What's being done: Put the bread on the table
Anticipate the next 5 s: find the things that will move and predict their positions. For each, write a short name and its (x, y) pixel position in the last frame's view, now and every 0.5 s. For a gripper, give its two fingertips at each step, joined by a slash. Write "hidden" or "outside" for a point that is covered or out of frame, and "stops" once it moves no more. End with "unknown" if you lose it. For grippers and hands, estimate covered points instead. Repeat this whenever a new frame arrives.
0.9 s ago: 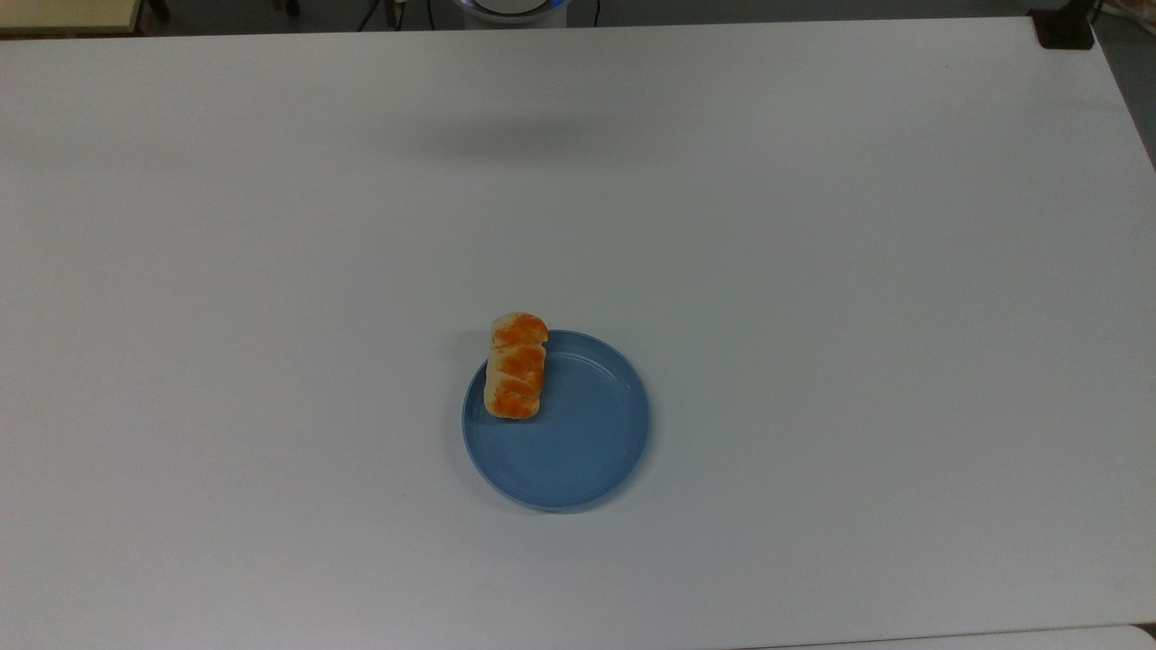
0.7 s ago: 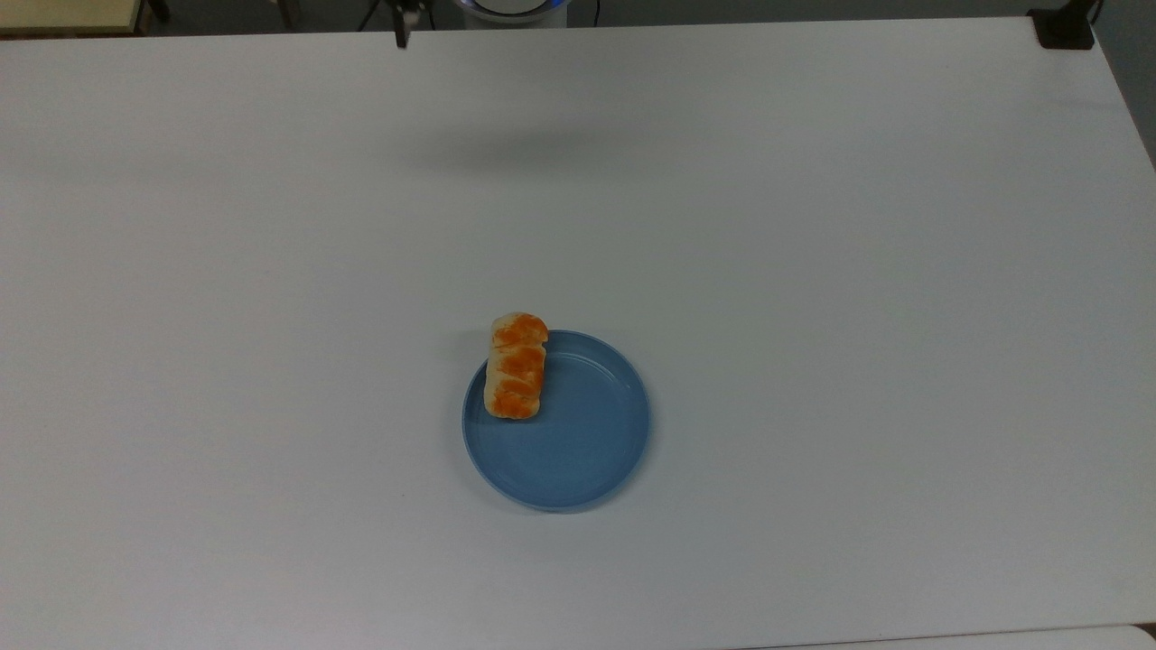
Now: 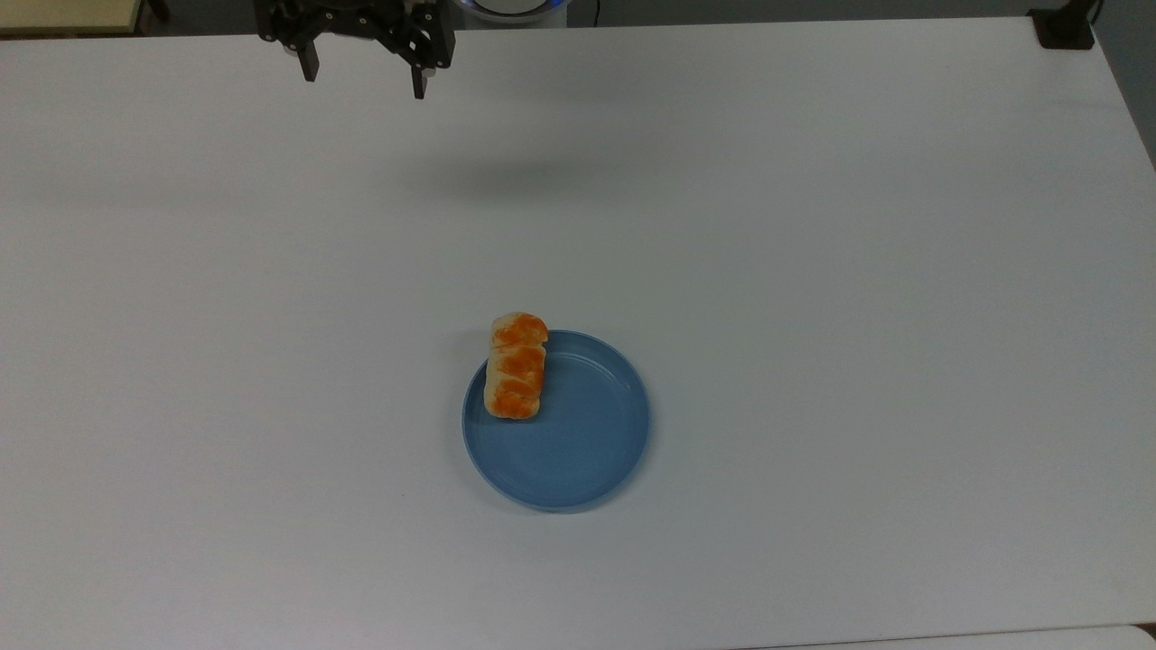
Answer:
golden bread roll: (517, 367) (517, 367) (517, 367) (517, 367) (517, 367) (517, 367) (507, 357) (439, 315) (269, 285) (226, 306) (209, 300)
gripper: (317, 76)/(416, 91) (320, 79)/(418, 94) (363, 151)/(455, 163) (466, 267)/(545, 288) (490, 321)/(564, 342) (480, 326)/(557, 347) (509, 343)/(529, 349) (447, 282)/(466, 286) (242, 260)/(263, 264) (218, 287)/(238, 288) (173, 276)/(232, 274)

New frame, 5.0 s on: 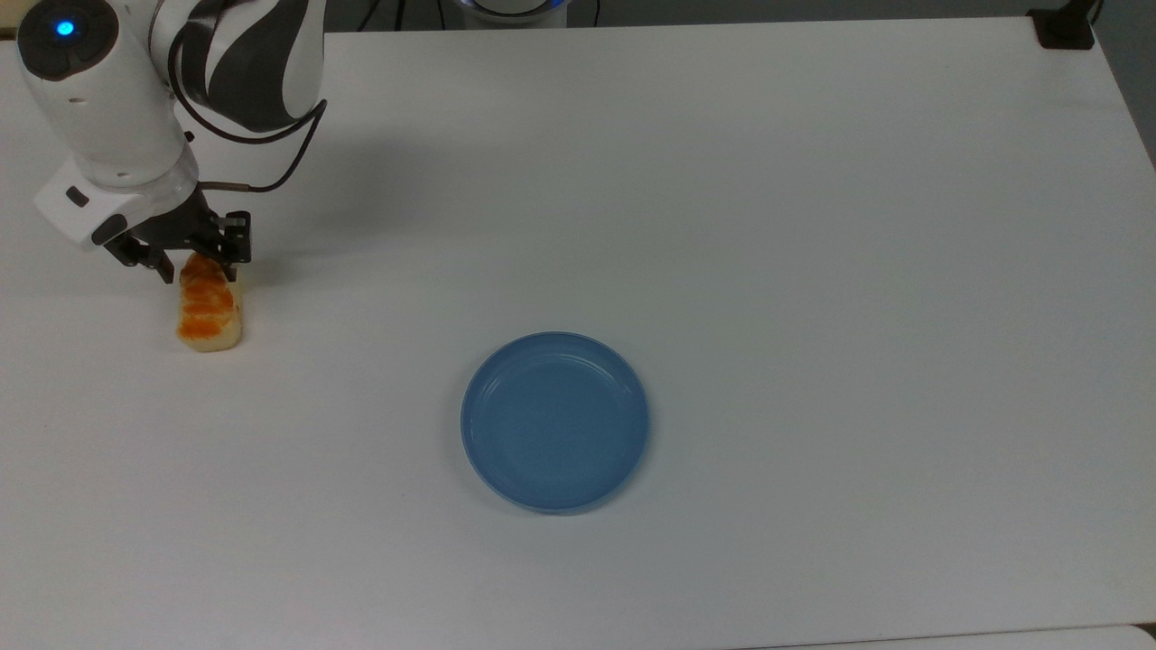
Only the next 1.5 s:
gripper: (174, 276)/(231, 275) (138, 249)/(224, 253) (176, 84)/(268, 103) outside/(422, 6)

